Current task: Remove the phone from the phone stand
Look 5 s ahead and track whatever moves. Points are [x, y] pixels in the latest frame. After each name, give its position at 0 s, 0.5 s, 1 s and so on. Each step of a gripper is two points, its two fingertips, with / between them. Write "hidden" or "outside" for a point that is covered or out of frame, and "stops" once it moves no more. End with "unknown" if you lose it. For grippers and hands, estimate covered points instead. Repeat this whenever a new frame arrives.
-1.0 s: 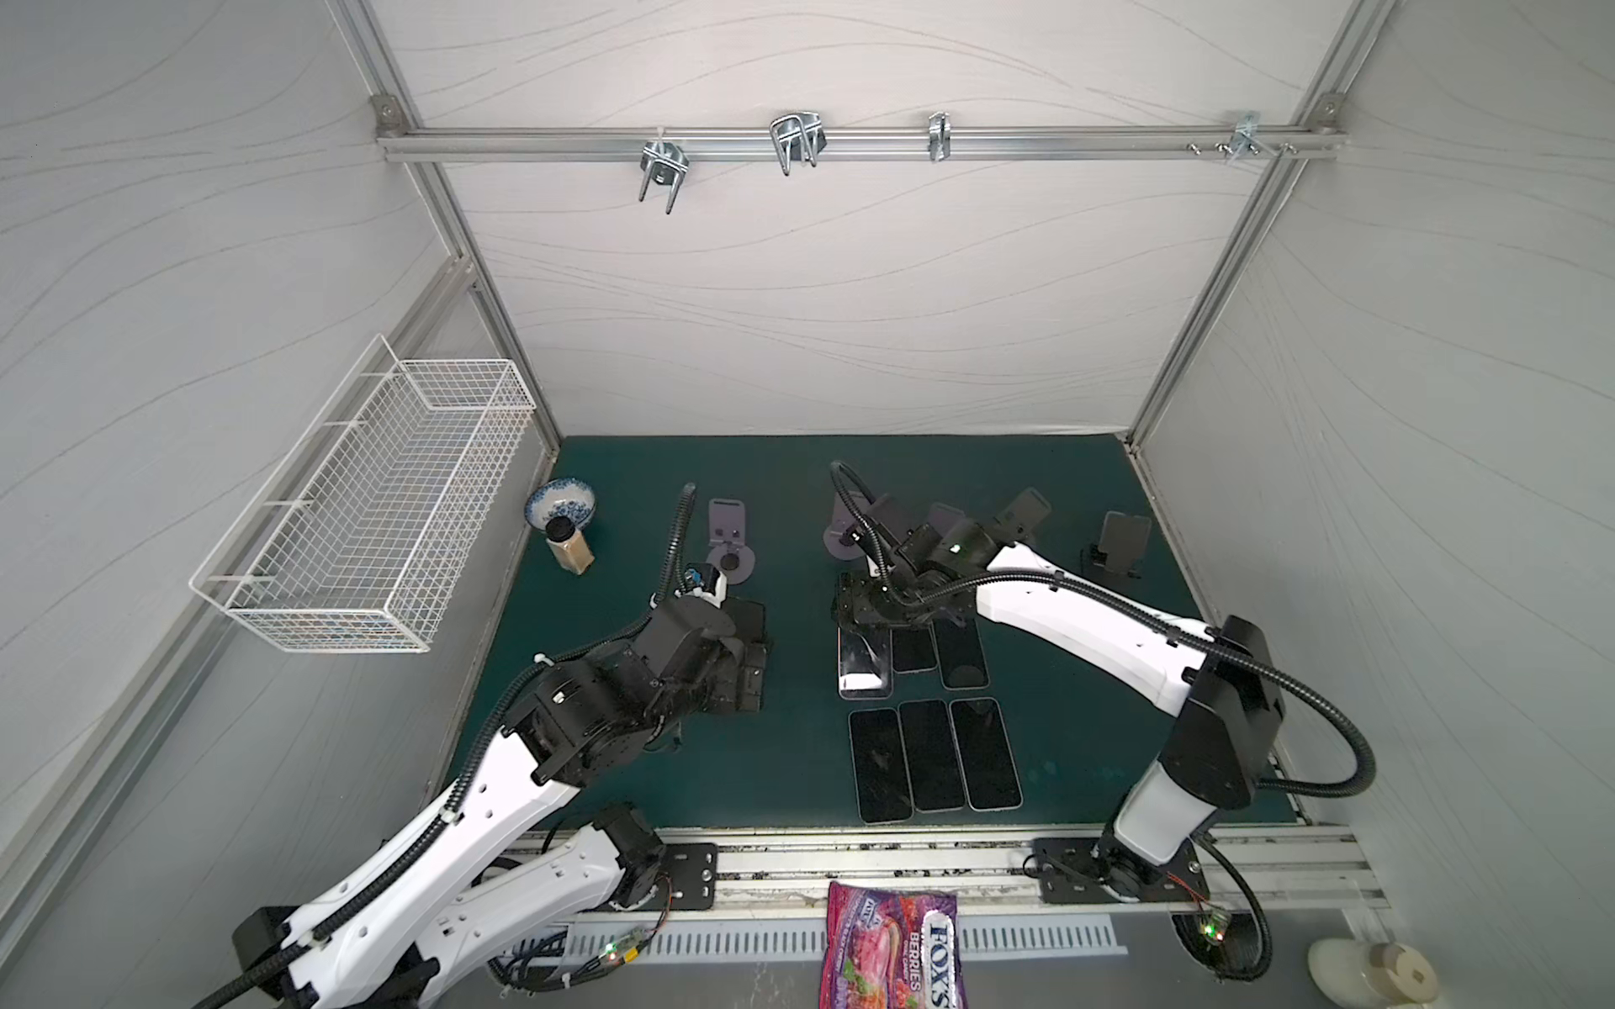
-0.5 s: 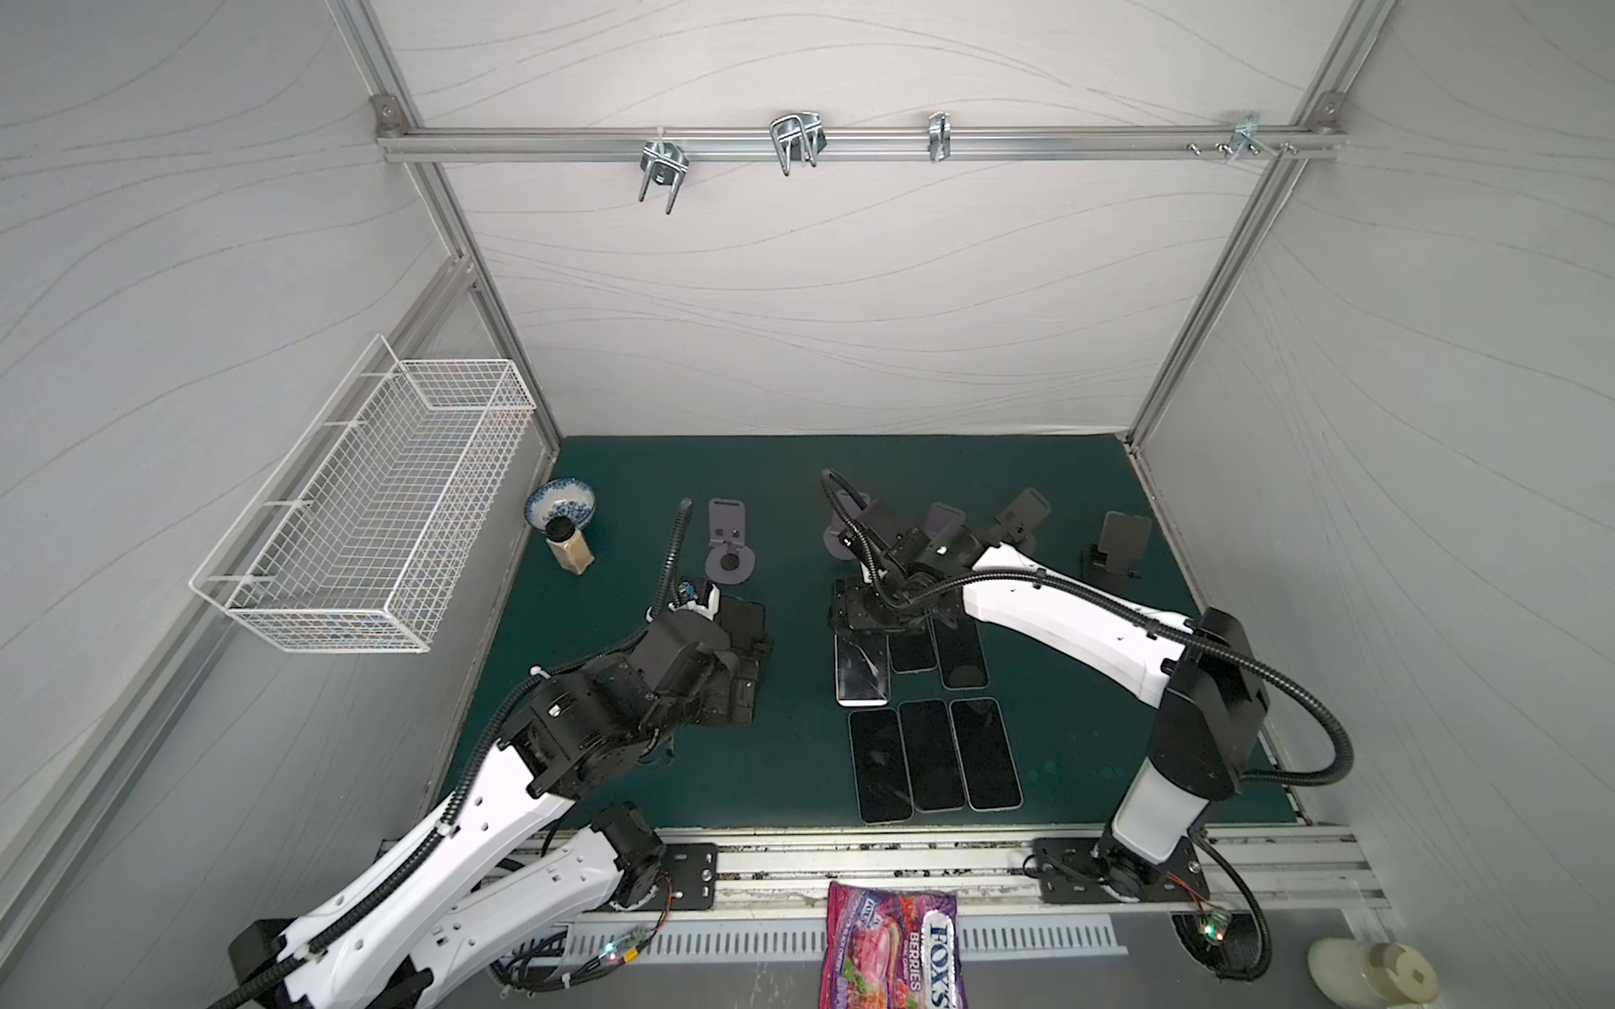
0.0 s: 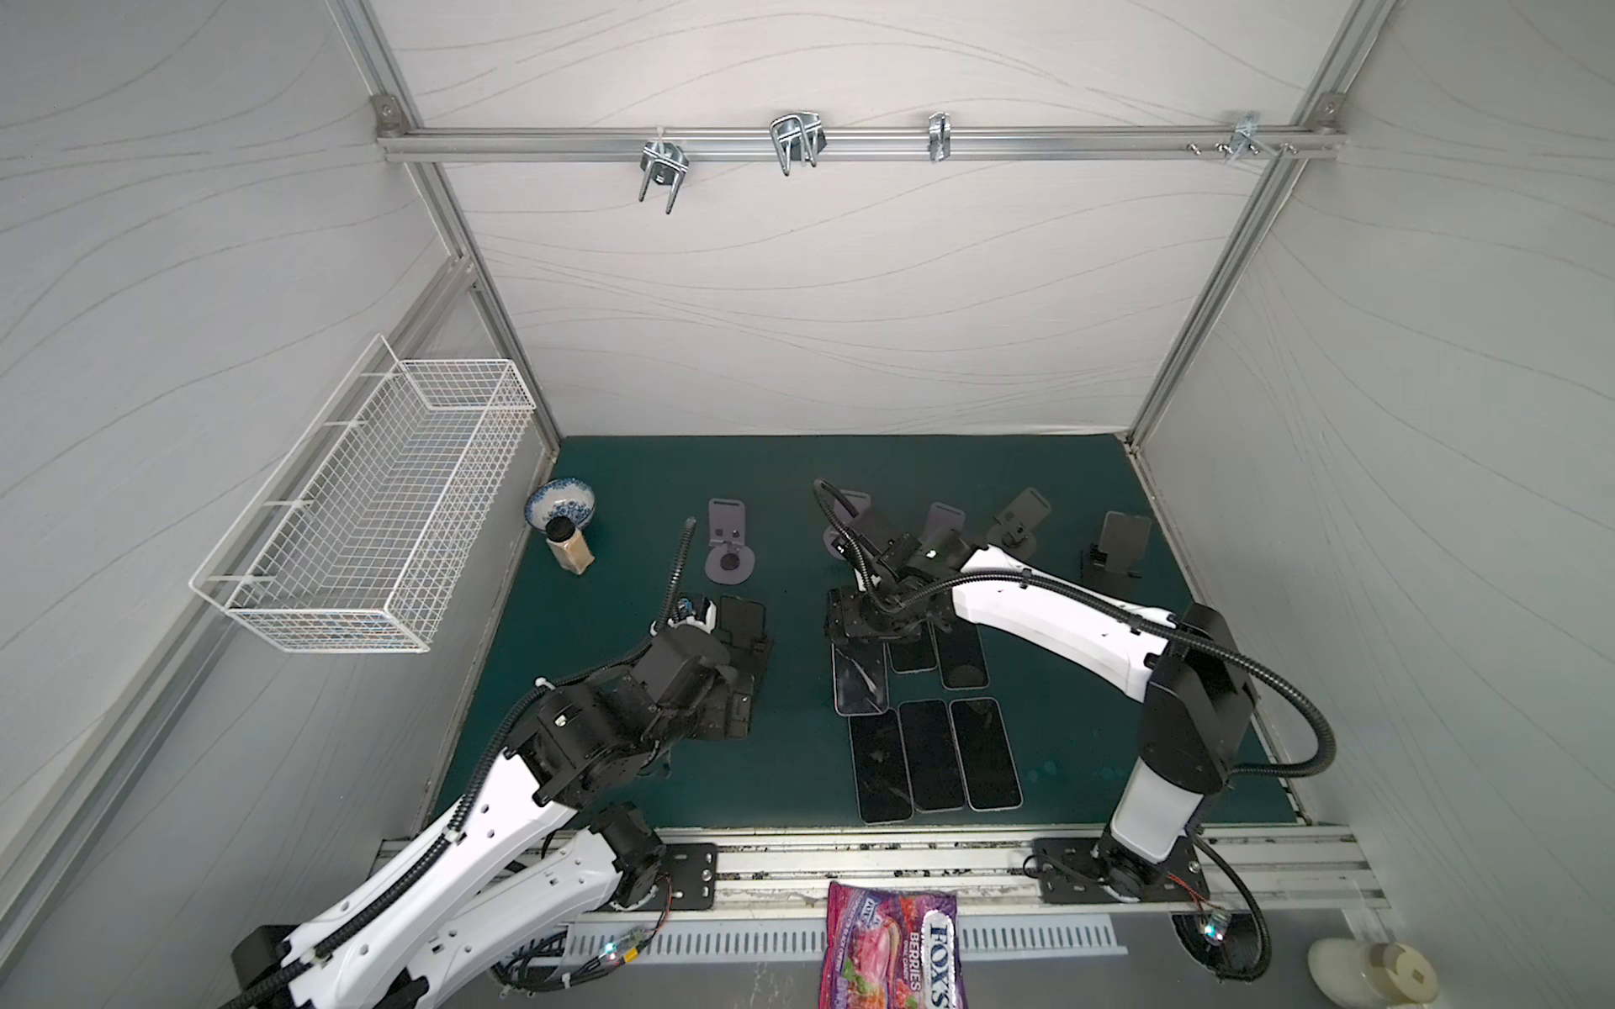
left gripper: [752, 676]/[744, 732] [759, 676]/[754, 728] [768, 670]/[765, 723] [775, 669]/[772, 721] [779, 670]/[776, 720] [782, 671]/[779, 720] [782, 672]/[777, 722] [776, 661]/[771, 711] [750, 633]/[745, 681] [691, 593]/[696, 628] [680, 588]/[688, 621]
right gripper: [828, 636]/[888, 633] [826, 644]/[885, 640] [825, 648]/[883, 643] [825, 643]/[883, 639] [825, 635]/[882, 631] [826, 628]/[882, 626] [830, 628]/[886, 626] [831, 619]/[888, 618] [875, 586]/[912, 591] [1021, 600]/[1041, 622] [1043, 600]/[1059, 625]

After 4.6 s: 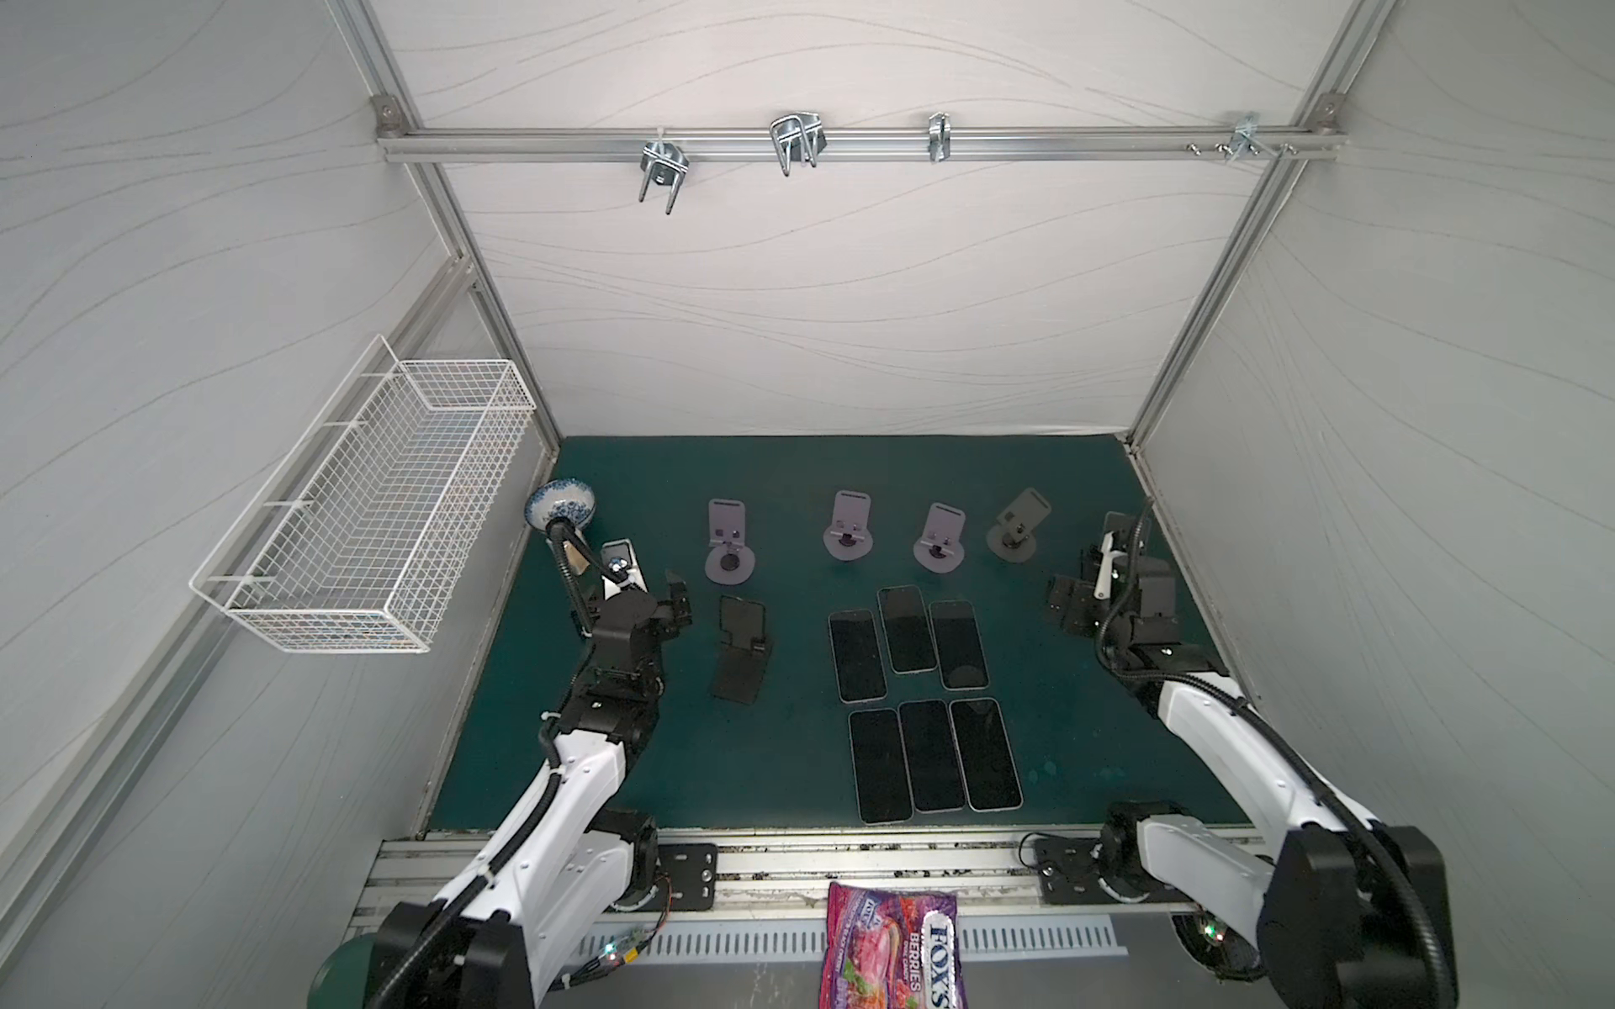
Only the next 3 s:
right gripper: [1050, 603]/[1067, 628] [1041, 599]/[1057, 625] [1032, 596]/[1046, 621] [1024, 590]/[1036, 615] stops

